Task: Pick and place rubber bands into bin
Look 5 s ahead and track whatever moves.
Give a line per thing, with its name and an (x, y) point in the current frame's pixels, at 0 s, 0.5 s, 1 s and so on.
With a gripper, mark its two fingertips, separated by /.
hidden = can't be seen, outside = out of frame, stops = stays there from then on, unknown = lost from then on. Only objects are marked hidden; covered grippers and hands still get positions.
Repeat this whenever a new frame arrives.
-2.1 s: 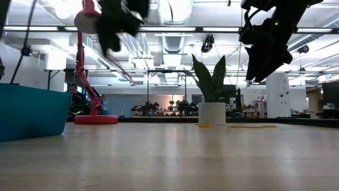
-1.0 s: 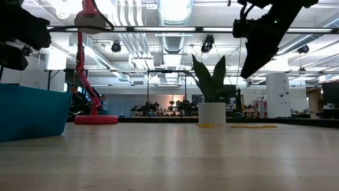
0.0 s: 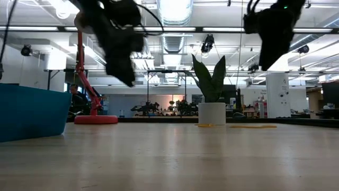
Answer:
robot's left gripper: (130, 86)/(131, 80) (192, 90)/(198, 88) (197, 114)/(203, 114) (199, 122)/(206, 121) (204, 117)/(210, 118) (209, 111)/(209, 112) (204, 115)/(204, 115) (194, 104)/(194, 104) (163, 70)/(164, 69) (130, 81)/(134, 79) (127, 88)/(132, 85)
robot's right gripper: (258, 70)/(260, 73) (273, 69)/(278, 71) (275, 71)/(281, 72) (275, 71)/(282, 73) (275, 71)/(282, 73) (274, 72)/(283, 73) (268, 71)/(277, 73) (276, 78)/(282, 80) (248, 102)/(246, 99) (221, 112)/(214, 110) (216, 122)/(209, 121)

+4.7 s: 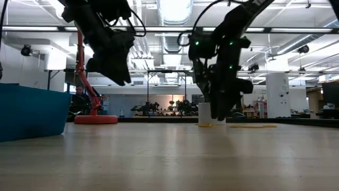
robot's left gripper: (124, 85)/(129, 82) (130, 89)/(135, 86) (133, 88)/(137, 85) (132, 88)/(137, 85) (132, 88)/(137, 85) (132, 88)/(137, 85) (132, 71)/(136, 67) (124, 63)/(127, 58) (114, 55)/(117, 49) (109, 52)/(110, 47) (106, 53)/(106, 48)
robot's right gripper: (219, 121)/(214, 119) (218, 127)/(210, 126) (212, 125)/(206, 124) (212, 132)/(206, 131) (210, 132)/(209, 132) (201, 123)/(201, 123) (189, 97)/(189, 97) (197, 100)/(199, 100) (192, 103)/(202, 104) (188, 116)/(201, 117) (187, 128)/(199, 128)

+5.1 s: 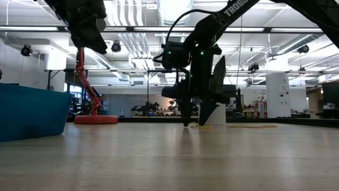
yellow rubber band: (201, 126) (201, 126) (194, 126) (151, 76) (85, 57) (25, 45) (36, 57) (24, 72) hidden hidden hidden
robot's left gripper: (106, 53)/(106, 49) (107, 54)/(107, 50) (106, 54)/(106, 50) (105, 49)/(104, 46) (94, 23)/(93, 18) (86, 18)/(84, 13) (88, 22)/(86, 17) (91, 25)/(89, 20) (91, 26)/(89, 21) (91, 26)/(89, 21) (90, 36)/(88, 32)
robot's right gripper: (187, 128)/(200, 128) (187, 129)/(196, 129) (186, 130)/(186, 130) (142, 77)/(142, 77) (79, 47)/(79, 47) (16, 7)/(16, 8) (20, 16)/(20, 16) (29, 45)/(30, 46) (35, 52)/(46, 67) (139, 65)/(146, 71) (194, 55)/(199, 57)

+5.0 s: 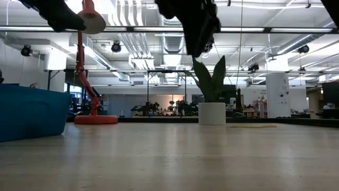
yellow rubber band: (253, 127) (253, 127) (253, 127) (253, 127) (253, 127) (252, 126) (251, 122) (234, 117) (177, 82) (119, 48) (34, 31)
robot's left gripper: (90, 36)/(88, 32) (94, 33)/(92, 29) (115, 36)/(115, 31) (127, 42)/(129, 37) (127, 42)/(129, 38) (127, 42)/(129, 39) (127, 42)/(129, 39) (127, 42)/(129, 38) (126, 37)/(128, 33) (100, 30)/(101, 25) (87, 27)/(87, 22)
robot's right gripper: (194, 55)/(199, 57) (262, 82)/(264, 82) (265, 112)/(261, 110) (261, 122)/(254, 121) (264, 131)/(257, 130) (261, 134)/(257, 133) (252, 137)/(252, 137) (224, 118)/(224, 118) (171, 61)/(171, 61) (111, 40)/(111, 40) (26, 20)/(26, 20)

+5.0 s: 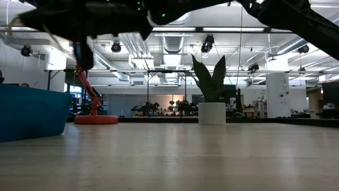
blue plastic bin: (33, 112) (37, 112) (40, 113) stops
robot's left gripper: (87, 27)/(87, 22) (80, 32)/(80, 27) (85, 36)/(84, 31) (90, 28)/(89, 21) (101, 27)/(102, 20) (110, 28)/(110, 18) (108, 1)/outside (93, 47)/(88, 39) (78, 30)/(68, 20) (79, 27)/(70, 16) (82, 34)/(72, 24)
robot's right gripper: (26, 20)/(26, 20) (5, 86)/(11, 92) (75, 36)/(87, 40) (120, 25)/(125, 31) (184, 10)/(185, 13) (246, 17)/(247, 20) (263, 6)/(261, 10) (272, 40)/(270, 43) (278, 61)/(276, 64) (275, 52)/(273, 56) (275, 54)/(272, 57)

